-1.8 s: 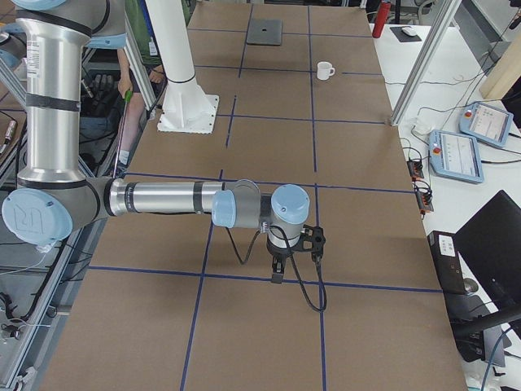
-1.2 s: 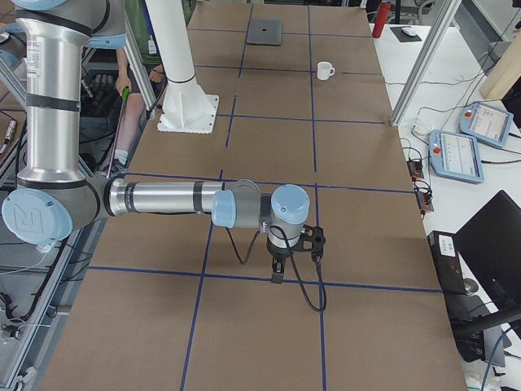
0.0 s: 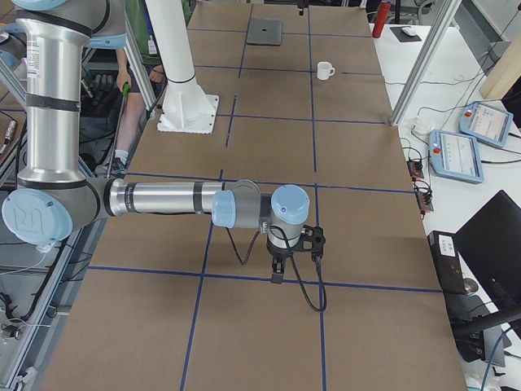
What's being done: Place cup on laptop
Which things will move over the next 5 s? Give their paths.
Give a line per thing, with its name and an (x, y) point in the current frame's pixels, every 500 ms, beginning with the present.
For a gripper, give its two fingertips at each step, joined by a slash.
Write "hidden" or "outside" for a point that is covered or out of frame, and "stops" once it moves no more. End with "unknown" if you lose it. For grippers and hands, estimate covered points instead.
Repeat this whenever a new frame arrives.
white mug: (325, 71) (325, 71) (325, 71) (325, 71) (325, 71) (325, 71) (324, 71) (321, 64) (312, 47) (303, 31) (278, 20)
robot's left gripper: (305, 17)/(300, 24) (314, 34)/(311, 41) (327, 44)/(326, 52) (337, 57)/(337, 65) (332, 67)/(332, 76) (330, 70)/(330, 79) (330, 72)/(330, 79) (334, 71)/(334, 72) (334, 50)/(334, 52) (313, 35)/(313, 36) (285, 24)/(285, 25)

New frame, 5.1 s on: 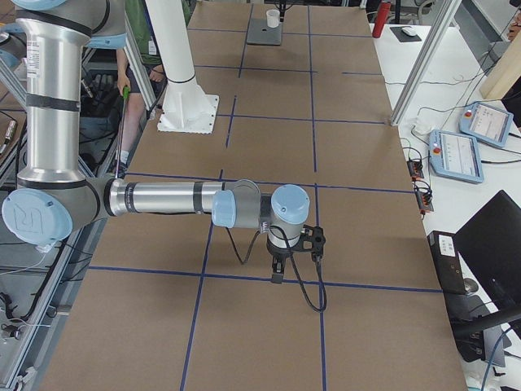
robot's left gripper: (281, 23)/(281, 24) (276, 22)/(276, 23) (274, 23)/(274, 25) (273, 25)/(273, 26) (273, 25)/(273, 27) (273, 26)/(272, 27) (272, 24)/(272, 29) (276, 21)/(275, 27) (287, 17)/(286, 23) outside/(301, 2) outside

